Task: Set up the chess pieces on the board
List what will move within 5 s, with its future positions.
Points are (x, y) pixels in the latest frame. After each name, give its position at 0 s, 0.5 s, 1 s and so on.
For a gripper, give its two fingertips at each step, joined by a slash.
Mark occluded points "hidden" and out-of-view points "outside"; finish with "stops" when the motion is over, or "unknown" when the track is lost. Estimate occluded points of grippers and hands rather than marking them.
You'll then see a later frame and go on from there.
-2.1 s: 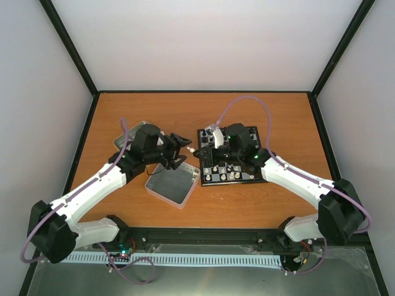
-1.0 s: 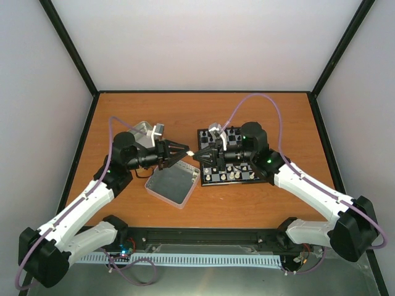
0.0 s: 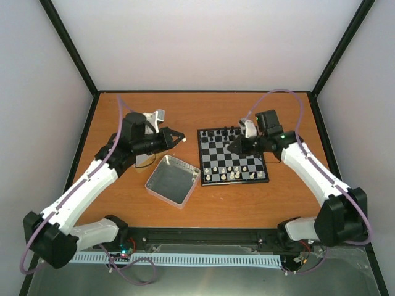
white pawn: (226, 146) (253, 157) (260, 164) stops
white pawn: (184, 139) (192, 137) (194, 137) (194, 137) (194, 138) (211, 135) hidden hidden hidden hidden (251, 168)
left gripper: (185, 136)/(183, 139) (193, 133)/(191, 136) (196, 132)/(194, 136) (197, 133)/(194, 137) (197, 133)/(194, 137) (214, 131)/(211, 135) (244, 149)/(241, 151) (251, 162)/(248, 163) (251, 168)/(247, 169) (252, 168)/(246, 170) (247, 156)/(240, 158)
right gripper: (228, 146)/(227, 149) (253, 155)/(254, 159) (258, 162)/(261, 164) (259, 164)/(262, 167) (257, 165)/(264, 168) (267, 151)/(277, 158) (280, 155)/(289, 163) (282, 160)/(290, 169) (281, 160)/(289, 170) (281, 161)/(289, 169) (275, 157)/(283, 166)

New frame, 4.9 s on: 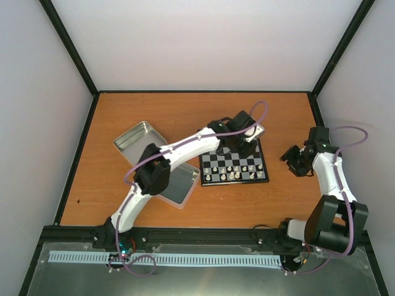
white bishop: (194, 179) (194, 179) (194, 179) (194, 179) hidden hidden hidden hidden hidden (188, 171) (187, 167)
left gripper: (252, 155)/(245, 157) (207, 161)/(203, 167) (190, 171)/(187, 178) (195, 175)/(191, 181) (197, 176)/(193, 181) (196, 177)/(193, 181) (195, 178)/(192, 181) (193, 177)/(191, 180) (190, 174)/(188, 177) (186, 170)/(185, 173) (186, 166)/(184, 169)
right gripper: (280, 158)/(288, 168) (235, 143)/(238, 151) (210, 145)/(213, 152) (217, 141)/(221, 147) (219, 144)/(223, 150) (220, 144)/(224, 150) (220, 144)/(225, 150) (216, 146)/(220, 152) (202, 153)/(206, 157) (190, 159)/(194, 162) (186, 160)/(190, 163)

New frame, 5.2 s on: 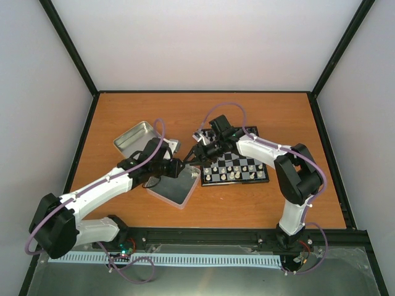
white bishop: (186, 165) (186, 163) (199, 163) (214, 164) (230, 165) (242, 169) (244, 173) stops
left gripper: (185, 164)/(184, 167) (185, 164)/(183, 169) (186, 164)/(184, 170) (187, 165)/(185, 172) (188, 166)/(186, 173) (189, 167)/(186, 174) (189, 168)/(186, 174) (189, 168)/(186, 175) (190, 169)/(188, 176) (195, 172)/(192, 178) (193, 174)/(189, 180)
right gripper: (184, 161)/(188, 164) (185, 161)/(187, 163) (197, 161)/(200, 163) (212, 162)/(215, 163) (227, 163)/(231, 163) (239, 167)/(243, 167) (241, 170)/(246, 170) (241, 171)/(246, 171) (240, 170)/(249, 170) (243, 161)/(253, 162) (243, 160)/(253, 162)

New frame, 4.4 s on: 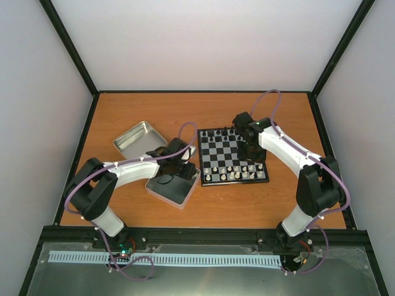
white knight: (195, 174) (194, 175) (191, 175) hidden hidden hidden hidden (196, 170) (201, 169) stops
left gripper: (196, 171)/(192, 178) (193, 174)/(189, 180) (191, 175)/(187, 182) (194, 176)/(189, 182) (193, 177)/(188, 182) (191, 177)/(187, 182) (190, 176)/(186, 180) (195, 170)/(194, 173) (201, 170)/(199, 173) stops
right gripper: (243, 161)/(253, 162) (243, 160)/(253, 162) (242, 160)/(252, 161) (241, 160)/(252, 161) (241, 160)/(252, 161) (241, 159)/(252, 160) (233, 155)/(242, 159) (201, 154)/(208, 159) (198, 164)/(205, 168) stops

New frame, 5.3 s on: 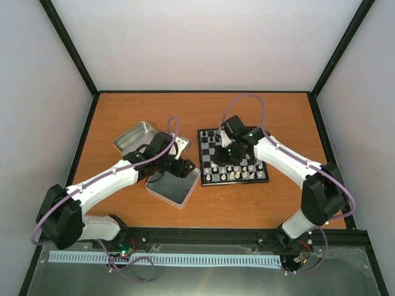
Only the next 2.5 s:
white knight: (214, 165) hidden hidden hidden hidden (215, 176)
left gripper: (195, 165)/(191, 172) (184, 155)/(182, 165) (182, 155)/(180, 164) (181, 154)/(179, 164) (172, 149)/(170, 161) (160, 141)/(157, 158)
right gripper: (213, 162)/(216, 165) (213, 173)/(217, 173) (211, 175)/(215, 176) (211, 177)/(216, 177) (221, 166)/(226, 171) (238, 146)/(241, 160)

